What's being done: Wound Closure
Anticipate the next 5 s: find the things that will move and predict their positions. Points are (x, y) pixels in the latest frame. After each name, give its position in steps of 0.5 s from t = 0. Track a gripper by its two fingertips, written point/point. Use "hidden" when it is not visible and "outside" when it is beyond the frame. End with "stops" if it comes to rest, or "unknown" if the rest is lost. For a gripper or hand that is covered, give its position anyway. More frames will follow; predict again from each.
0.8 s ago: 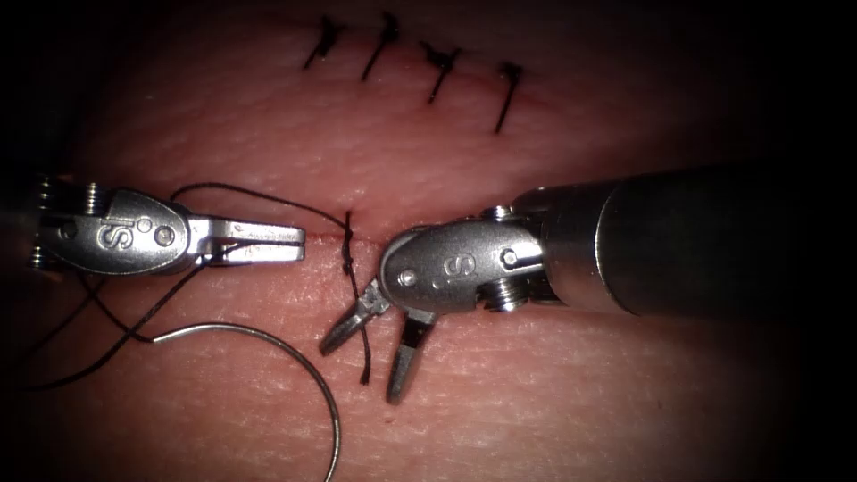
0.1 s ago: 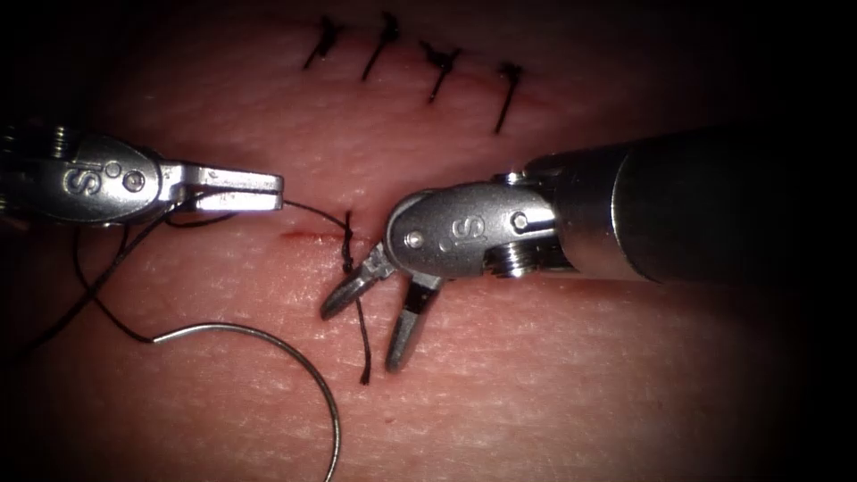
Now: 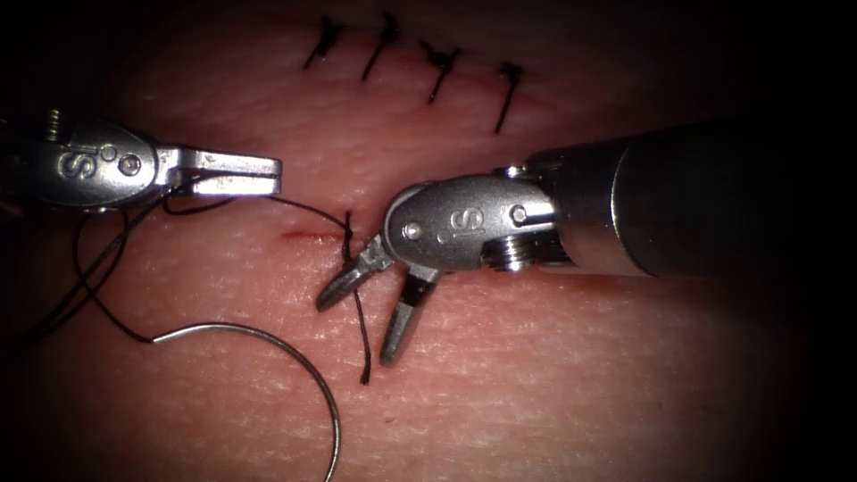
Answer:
black suture thread: (171, 238) (173, 219) (175, 206) (180, 212) (185, 230) (191, 254) (216, 264) (228, 262) (228, 247) (232, 240) (227, 238)
left gripper: (281, 167)/(280, 186) (274, 112)/(274, 132) (277, 70)/(277, 91) (300, 74)/(301, 97) (328, 108)/(328, 133) (312, 186)/(312, 209) (310, 224)/(310, 245) (315, 229)/(315, 249) (337, 198)/(337, 217) (351, 182)/(350, 200) (345, 164)/(343, 180)
right gripper: (319, 308)/(386, 364) (296, 313)/(328, 341) (270, 300)/(279, 311) (220, 247)/(225, 258) (139, 209)/(143, 221) (139, 142)/(141, 154) (182, 93)/(184, 107) (232, 67)/(235, 83) (270, 86)/(276, 102) (286, 120)/(293, 137) (306, 184)/(315, 200)

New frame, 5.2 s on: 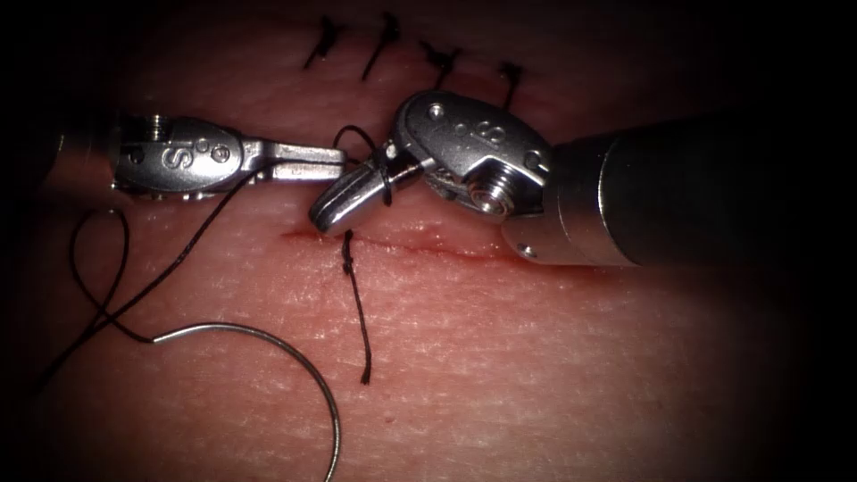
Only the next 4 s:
black suture thread: (225, 238) (222, 238) (218, 244) (217, 250) (217, 260) (217, 269) stops
left gripper: (344, 157)/(343, 173) (336, 162)/(335, 178) (323, 163)/(321, 179) (315, 164)/(314, 180) (309, 178)/(308, 194) (308, 192)/(307, 209) (304, 197)/(301, 214) stops
right gripper: (311, 216)/(321, 230) (305, 266)/(319, 276) (290, 282)/(347, 314) (285, 295)/(364, 337) (291, 317)/(372, 357) (302, 342)/(383, 379) (309, 372)/(392, 399) (324, 378)/(382, 395) (340, 377)/(368, 385)

